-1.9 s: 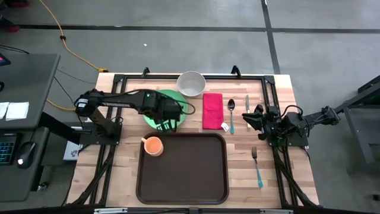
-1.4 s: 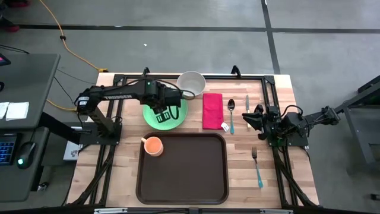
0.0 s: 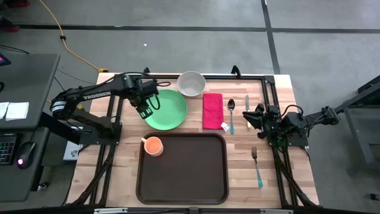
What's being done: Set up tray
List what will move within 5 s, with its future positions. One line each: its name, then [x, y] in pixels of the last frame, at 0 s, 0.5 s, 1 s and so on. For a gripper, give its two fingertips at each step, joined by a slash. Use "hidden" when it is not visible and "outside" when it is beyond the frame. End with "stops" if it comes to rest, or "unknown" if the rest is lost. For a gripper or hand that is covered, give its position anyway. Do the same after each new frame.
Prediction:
robot's left gripper: [139, 102]/[143, 107] [139, 97]/[143, 102] [143, 98]/[146, 102] [146, 97]/[150, 101] [145, 98]/[149, 101] [147, 98]/[151, 101] [144, 94]/[148, 98] [143, 97]/[147, 100] stops

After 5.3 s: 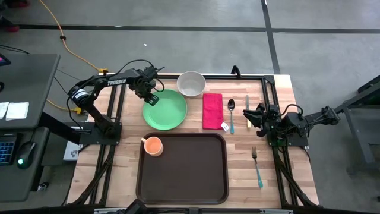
green plate: [164, 109] [164, 109] [163, 110] [164, 111] [164, 112] [164, 112] [162, 111] [160, 103] [155, 99] [151, 96] [150, 93]
robot's left gripper: [145, 97]/[149, 101] [146, 98]/[148, 100] [146, 101]/[149, 103] [148, 100]/[150, 102] [149, 101]/[149, 101] [147, 100]/[147, 100] [146, 99]/[146, 99] [143, 90]/[143, 90] [138, 86]/[138, 86] [133, 80]/[133, 81] [134, 76]/[134, 76]

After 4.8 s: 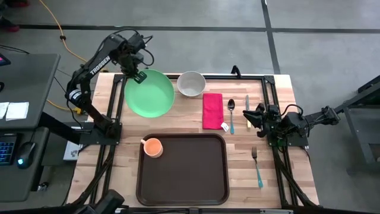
green plate: [149, 93] [151, 92] [157, 100] [163, 112] [169, 119] [171, 121] [175, 130] [178, 139] [180, 148] [182, 152] [183, 158]
robot's left gripper: [132, 78]/[132, 78] [134, 77]/[134, 77] [142, 83]/[142, 83] [150, 92]/[150, 92] [157, 98]/[157, 98] [158, 98]/[158, 98] [163, 106]/[163, 107] [167, 115]/[167, 115] [170, 122]/[170, 122] [172, 126]/[172, 126] [174, 130]/[174, 131]
robot's right gripper: [244, 114]/[243, 112] [244, 114]/[243, 112] [244, 114]/[244, 112] [241, 119]/[241, 117] stops

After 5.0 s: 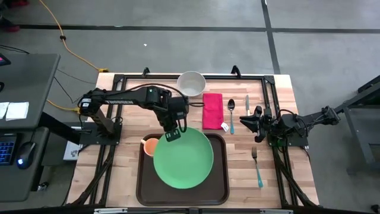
green plate: [183, 158] [183, 163] [183, 169] [183, 170] [186, 170] [188, 172] [188, 174] [182, 173] [179, 173] stops
robot's left gripper: [174, 130]/[174, 131] [176, 136]/[176, 136] [178, 142]/[178, 142] [179, 143]/[179, 143] [180, 142]/[180, 143] [183, 145]/[183, 145] [185, 146]/[185, 146] [184, 146]/[184, 146] [182, 147]/[182, 147] [184, 147]/[184, 147] [181, 149]/[181, 149]

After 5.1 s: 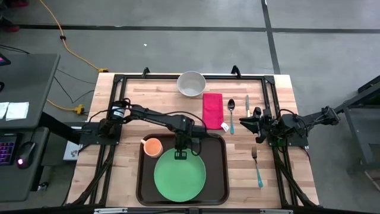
robot's left gripper: [181, 149]/[181, 149] [182, 149]/[182, 149] [181, 148]/[181, 149] [181, 147]/[181, 149] [181, 147]/[181, 151] [182, 145]/[182, 149] [184, 140]/[184, 144] [185, 134]/[185, 139] [185, 132]/[184, 137] [185, 116]/[184, 120] [182, 100]/[182, 105]

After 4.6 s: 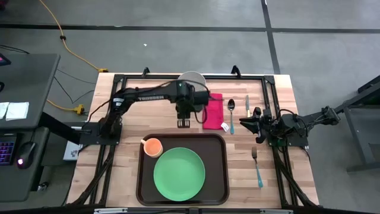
robot's left gripper: [184, 111]/[184, 116] [181, 98]/[182, 102] [180, 84]/[181, 88] [177, 75]/[179, 78] [173, 71]/[177, 76] [173, 69]/[178, 76] [175, 75]/[180, 81] [174, 74]/[181, 80] [174, 76]/[181, 81] [174, 80]/[181, 84] [176, 85]/[183, 89]

